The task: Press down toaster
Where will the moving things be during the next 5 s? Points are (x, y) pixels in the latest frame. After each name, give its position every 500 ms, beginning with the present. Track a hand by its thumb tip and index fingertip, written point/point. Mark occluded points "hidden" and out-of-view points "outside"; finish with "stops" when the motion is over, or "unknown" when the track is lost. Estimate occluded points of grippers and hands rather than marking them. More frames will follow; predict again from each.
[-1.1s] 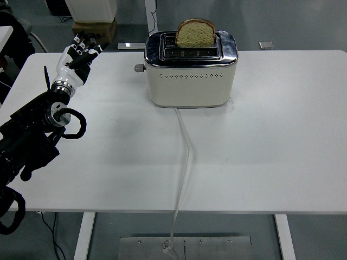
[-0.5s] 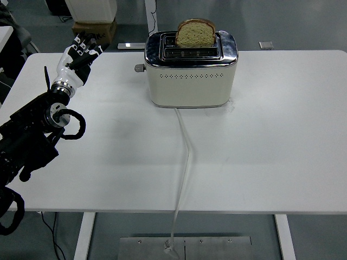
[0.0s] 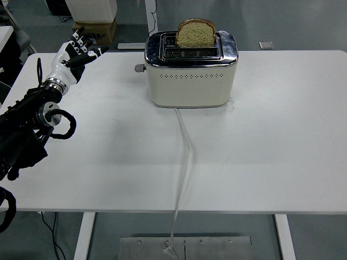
left robot hand: (108, 48)/(83, 28) (105, 42)/(81, 16) (108, 60)/(89, 28) (117, 79)/(108, 38) (124, 94)/(125, 51) (123, 103)/(128, 61) (124, 104)/(131, 62) (125, 108)/(134, 65) (128, 107)/(136, 66) (131, 108)/(139, 66) (130, 109)/(138, 68)

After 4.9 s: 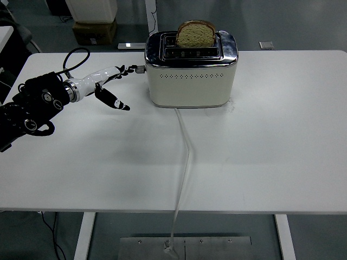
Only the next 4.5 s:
gray toaster lever: (140, 69) (141, 72) (142, 75) (142, 78) (142, 77) (140, 68) stops
slice of bread: (196, 38) (196, 41) (196, 46) (196, 49) (196, 47) (196, 37) stops
left robot hand: (130, 109)/(137, 67) (132, 111)/(139, 69) (132, 115)/(139, 74) (132, 118)/(140, 77) (131, 121)/(138, 80) (126, 116)/(131, 77) (114, 91)/(109, 49) (105, 62)/(89, 26) (100, 45)/(78, 20) (100, 38)/(76, 22)

